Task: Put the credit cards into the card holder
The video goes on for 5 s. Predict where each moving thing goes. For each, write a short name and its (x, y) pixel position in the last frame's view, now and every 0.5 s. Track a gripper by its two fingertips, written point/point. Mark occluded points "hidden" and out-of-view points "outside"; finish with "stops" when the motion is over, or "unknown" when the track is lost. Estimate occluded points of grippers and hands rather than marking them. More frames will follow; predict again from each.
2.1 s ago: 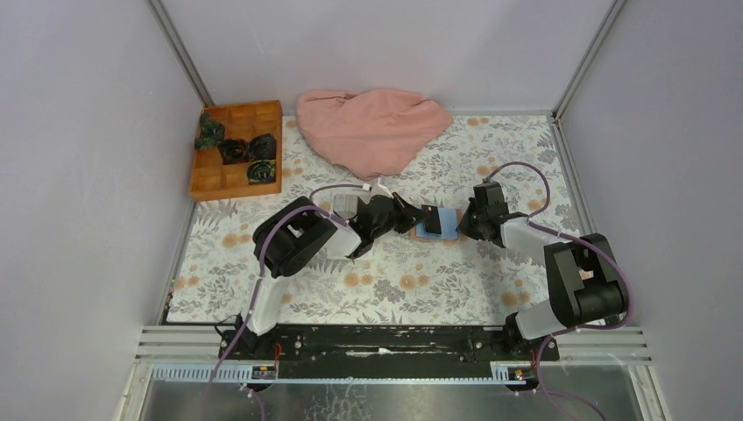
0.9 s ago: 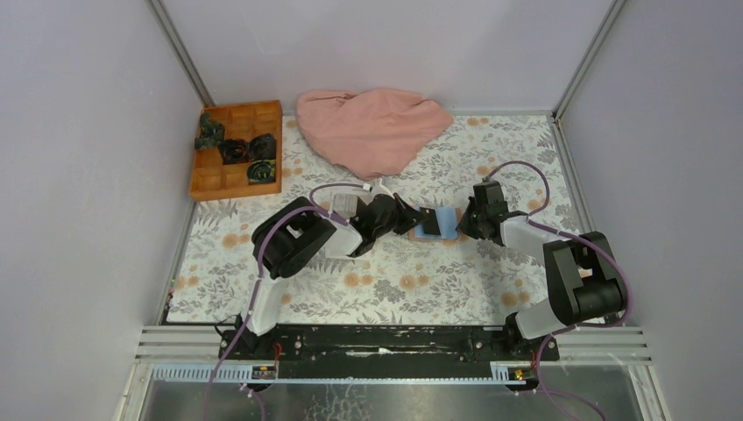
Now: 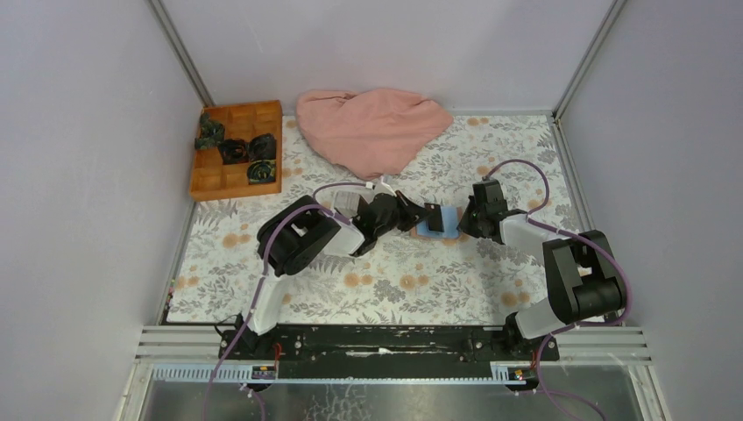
robot's left gripper: (430, 209)/(430, 209) (429, 214)/(429, 214) (429, 215)/(429, 215) (427, 215)/(427, 215) (428, 216)/(428, 216) (431, 214)/(431, 214) (431, 214)/(431, 214) (433, 214)/(433, 214) (434, 217)/(434, 217) (438, 221)/(442, 219) (438, 223)/(444, 221)

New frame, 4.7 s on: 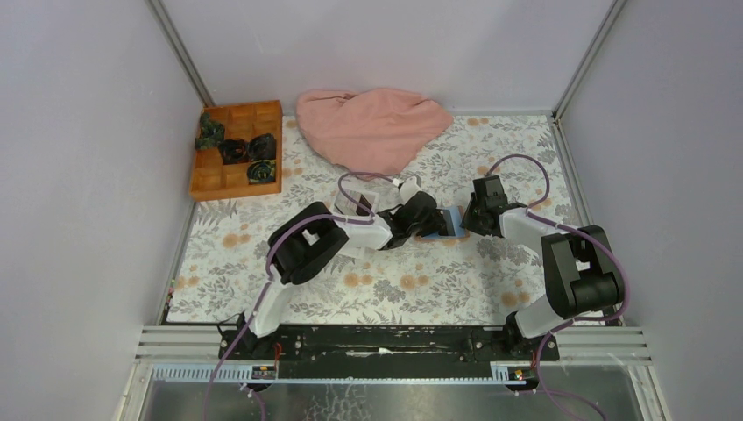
robot's left gripper: (439, 221)/(443, 220) (435, 228)/(444, 225) (429, 229)/(441, 226) (422, 230)/(437, 228) (422, 230)/(437, 228) (422, 230)/(437, 228) (418, 229)/(437, 226) (409, 224)/(421, 223) (411, 224)/(411, 224) (418, 226)/(418, 226) (423, 226)/(423, 226)
robot's right gripper: (463, 225)/(469, 228) (462, 226)/(468, 228) (462, 227)/(467, 229) (461, 227)/(466, 229) (458, 220)/(463, 222) (448, 231)/(448, 231) stops

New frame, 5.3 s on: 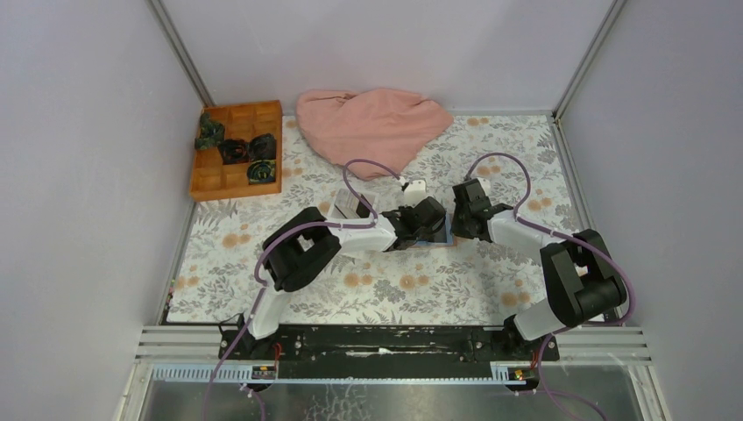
robot's left gripper: (423, 226)/(423, 226) (425, 226)/(425, 226) (430, 228)/(430, 228) (429, 227)/(429, 227) (423, 222)/(424, 222) (402, 202)/(412, 201) (358, 196)/(375, 193) (353, 201)/(370, 200) (346, 202)/(367, 201) (342, 202)/(363, 201) (339, 204)/(360, 204)

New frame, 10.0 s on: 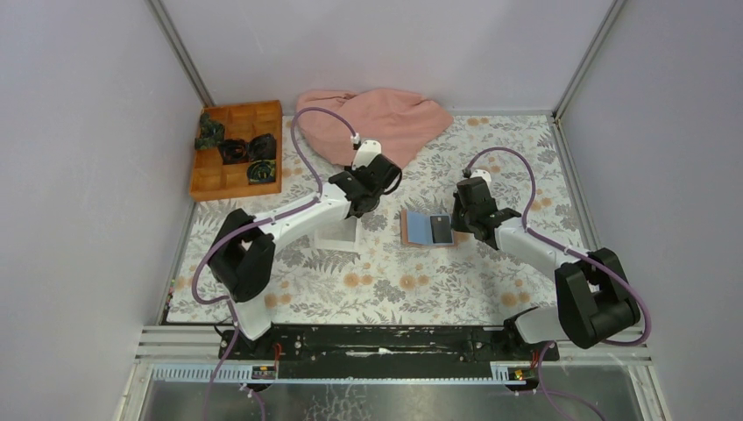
robot's left gripper: (353, 189)/(353, 189) (354, 188)/(354, 188) (364, 176)/(364, 176) (397, 201)/(397, 201) (408, 225)/(408, 225) (409, 231)/(409, 231) (406, 231)/(406, 231) (405, 232)/(405, 232) (408, 229)/(408, 229) (411, 229)/(411, 229) (407, 219)/(410, 220)
robot's right gripper: (454, 220)/(456, 221) (454, 220)/(456, 220) (448, 212)/(455, 213) (440, 212)/(448, 210) (425, 227)/(432, 223) (419, 236)/(424, 231) (421, 236)/(426, 231) (421, 238)/(425, 232) (419, 242)/(422, 237) stops

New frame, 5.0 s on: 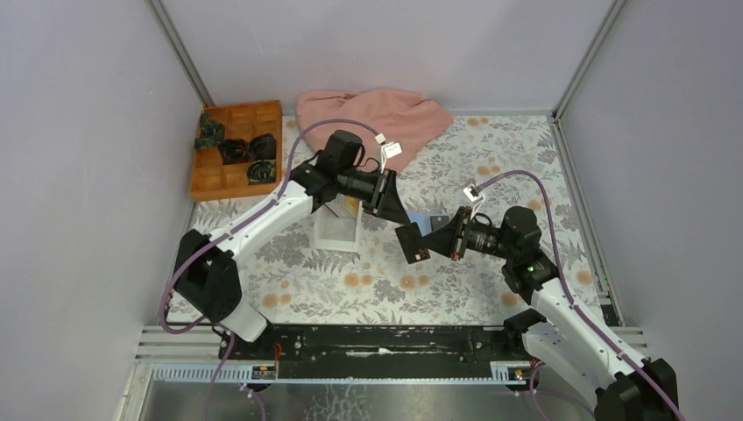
black credit card: (412, 242) (420, 233) (436, 226) (439, 226) (436, 224) (432, 225) stops
robot's left gripper: (407, 218)/(410, 219) (389, 197)/(394, 196) (416, 217)/(417, 217) (408, 223)/(408, 223) (405, 225)/(405, 225) (404, 226)/(404, 226) (399, 230)/(399, 230) (397, 234)/(397, 234) stops
robot's right gripper: (418, 240)/(418, 240) (425, 230)/(425, 230) (439, 223)/(439, 223) (444, 223)/(444, 223) (439, 220)/(439, 220) (436, 221)/(436, 221) (435, 223)/(435, 223) stops

